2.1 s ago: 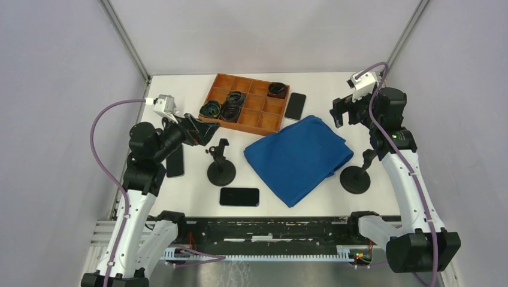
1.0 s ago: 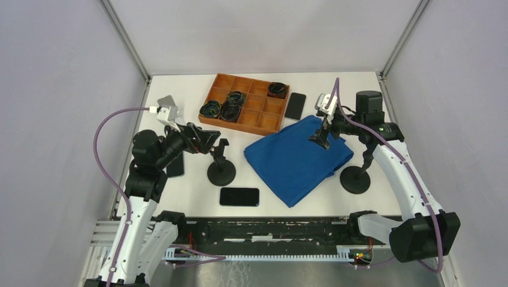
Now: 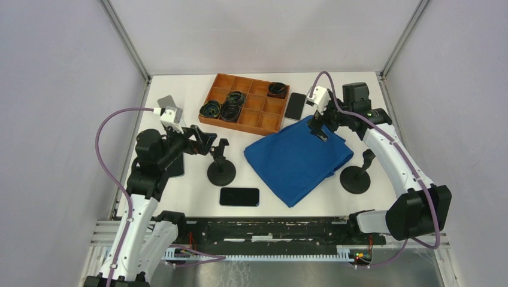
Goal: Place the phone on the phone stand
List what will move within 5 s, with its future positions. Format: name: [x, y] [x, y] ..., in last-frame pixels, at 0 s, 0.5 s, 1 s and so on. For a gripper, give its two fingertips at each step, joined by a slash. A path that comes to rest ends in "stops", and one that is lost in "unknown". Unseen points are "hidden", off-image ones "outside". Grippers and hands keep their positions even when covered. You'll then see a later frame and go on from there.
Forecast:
black phone stand with round base: [360, 173] [360, 173] [360, 173] [360, 173] [360, 173] [360, 173] [360, 173] [359, 172] [358, 170] [357, 169] [364, 160]
robot's right gripper: [311, 132]/[322, 112] [330, 135]/[344, 116] [353, 139]/[372, 122] [358, 142]/[379, 125] [381, 127]/[404, 114] [407, 142]/[429, 128] [390, 167]/[409, 153] [365, 185]/[382, 170] [355, 176]/[371, 161] [357, 164]/[373, 153] [365, 156]/[369, 154]

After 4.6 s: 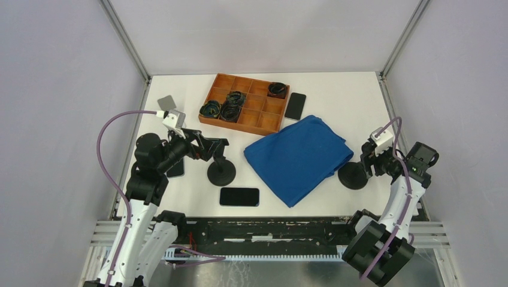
black phone stand with round base: [356, 168] [367, 157] [371, 135] [359, 113] [346, 107] [343, 110] [342, 113] [340, 107] [339, 102] stops
robot's right gripper: [358, 162]/[373, 152] [365, 155]/[369, 152] [376, 126]/[381, 124] [358, 97]/[362, 95] [348, 98]/[352, 97] [342, 105]/[346, 103] [343, 106]/[347, 104] [342, 93]/[346, 92] [338, 94]/[346, 92] [344, 97]/[365, 88] [352, 105]/[371, 94]

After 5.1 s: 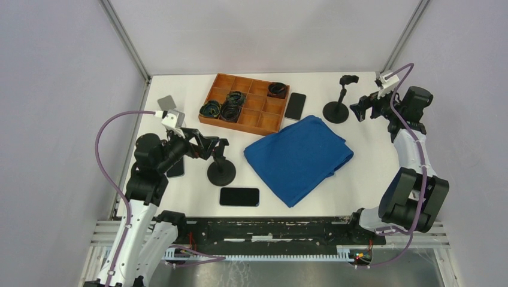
black phone stand with round base: [339, 102] [339, 102] [339, 102] [339, 102] [339, 102] [339, 102] [339, 102] [339, 102] [339, 103] [351, 97] [355, 114]
robot's left gripper: [199, 130]/[218, 137] [207, 101]/[224, 109] [219, 76]/[234, 81] [216, 79]/[232, 86] [217, 81]/[233, 87] [217, 82]/[233, 88] [217, 83]/[233, 89] [217, 83]/[233, 89] [217, 83]/[233, 89] [219, 83]/[234, 90] [269, 118]/[284, 131]
robot's right gripper: [351, 105]/[370, 95] [318, 113]/[332, 97] [290, 108]/[303, 94] [288, 106]/[305, 99] [289, 106]/[303, 94] [345, 97]/[360, 89] [345, 101]/[355, 97] [336, 93]/[345, 89] [341, 89]/[343, 89] [351, 83]/[353, 81] [349, 104]/[352, 102]

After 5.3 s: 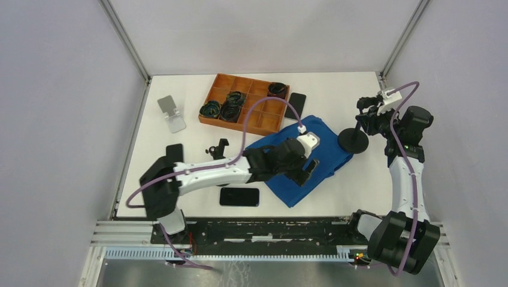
black phone stand with round base: [357, 129] [360, 132] [365, 124] [373, 115] [374, 116] [352, 127] [304, 138] [273, 145] [272, 148] stops
folded blue cloth: [298, 159] [298, 159] [305, 158] [319, 154] [328, 151] stops
robot's left gripper: [293, 162]/[309, 176] [305, 165]/[309, 169] [303, 168]/[306, 170] [330, 160]/[333, 162] [333, 152]/[342, 156] [301, 129]/[313, 136] [252, 129]/[268, 137] [234, 135]/[250, 141] [235, 136]/[251, 142] [236, 138]/[253, 144] [248, 140]/[265, 146]
robot's right gripper: [358, 115]/[361, 114] [361, 117]/[364, 116] [366, 108]/[369, 107] [378, 99]/[381, 98] [379, 100]/[383, 99] [359, 113]/[361, 112] [297, 130]/[298, 128] [264, 135]/[266, 133] [268, 138]/[270, 136] [268, 151]/[274, 138] [284, 159]/[289, 137]

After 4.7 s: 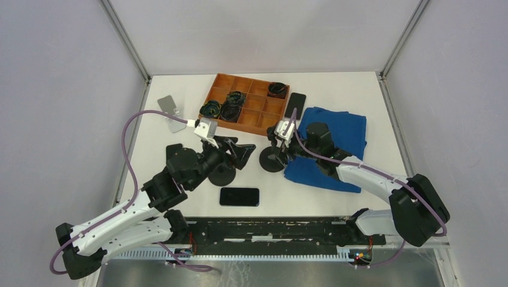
robot's left gripper: [238, 138]/[255, 144] [251, 139]/[268, 143] [247, 138]/[266, 138] [243, 135]/[263, 132] [249, 135]/[268, 130] [266, 135]/[277, 132] [268, 135]/[275, 135] [265, 134]/[271, 137] [255, 127]/[273, 135] [237, 107]/[261, 120] [226, 110]/[250, 122]
robot's right gripper: [269, 155]/[277, 137] [291, 160]/[296, 137] [301, 163]/[306, 140] [301, 163]/[306, 141] [301, 164]/[307, 142] [301, 165]/[307, 143] [301, 165]/[307, 143] [301, 165]/[307, 143] [301, 165]/[307, 144] [300, 142]/[309, 122] [292, 107]/[308, 97]

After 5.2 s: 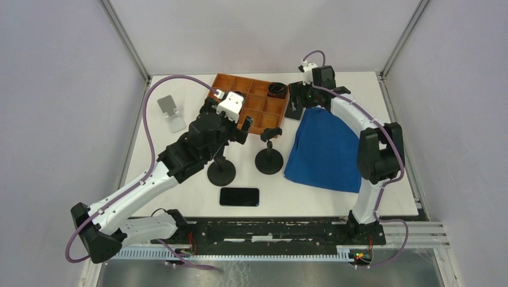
robot's right gripper: [291, 105]/[309, 101] [289, 104]/[308, 103] [289, 105]/[307, 105] [289, 106]/[306, 107] [289, 107]/[307, 107] [287, 108]/[305, 107] [289, 113]/[306, 110] [294, 116]/[312, 112] [293, 110]/[311, 105] stops

